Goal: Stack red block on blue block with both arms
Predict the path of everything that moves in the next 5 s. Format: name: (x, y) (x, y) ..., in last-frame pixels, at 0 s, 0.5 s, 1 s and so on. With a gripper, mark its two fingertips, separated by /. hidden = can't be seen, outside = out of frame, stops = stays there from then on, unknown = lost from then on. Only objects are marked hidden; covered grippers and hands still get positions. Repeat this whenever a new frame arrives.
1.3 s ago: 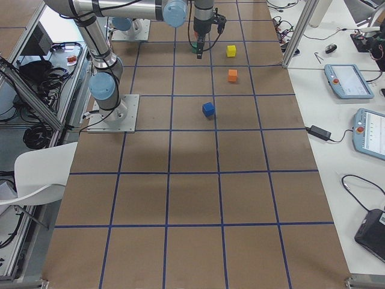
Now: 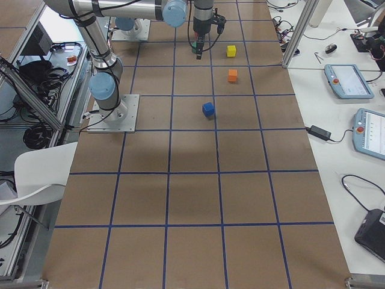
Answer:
red block: hidden hidden hidden hidden (208, 29) (207, 42) (206, 58) (207, 63) stops
robot's left gripper: (203, 2)/(205, 10) (201, 19)/(203, 26) (198, 27)/(201, 35) (198, 31)/(200, 35) (205, 27)/(206, 31) (210, 38)/(211, 42) (206, 56)/(206, 60) (207, 60)/(206, 65) (214, 44)/(214, 53) (215, 10)/(214, 17) outside
robot's right gripper: (201, 47)/(199, 59) (200, 47)/(198, 59) (199, 48)/(198, 59) (200, 47)/(198, 59) (201, 48)/(199, 59) (200, 47)/(199, 59) (201, 48)/(199, 60) (201, 49)/(199, 60) (200, 51)/(198, 62) (208, 51)/(206, 63) (213, 49)/(211, 60)

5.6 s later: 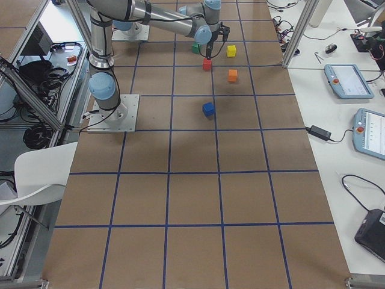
red block: (207, 64) (207, 64) (207, 64) (207, 64) (207, 62) (207, 64) (206, 71) (206, 79) (207, 88) (208, 97) (209, 103)
robot's right gripper: (211, 49)/(208, 60) (209, 53)/(207, 64) (208, 58)/(206, 68) (208, 59)/(206, 68) (208, 61)/(207, 67) (209, 59)/(208, 66) (208, 66)/(208, 73) (207, 78)/(208, 86) (207, 91)/(209, 99) (209, 97)/(212, 105) (209, 99)/(212, 106)

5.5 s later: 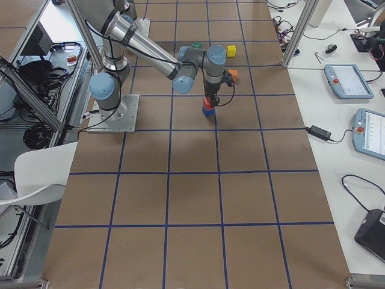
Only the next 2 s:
robot's right gripper: (209, 100)/(212, 107) (209, 99)/(213, 107) (210, 93)/(215, 105) (209, 74)/(210, 87) (205, 56)/(204, 70)

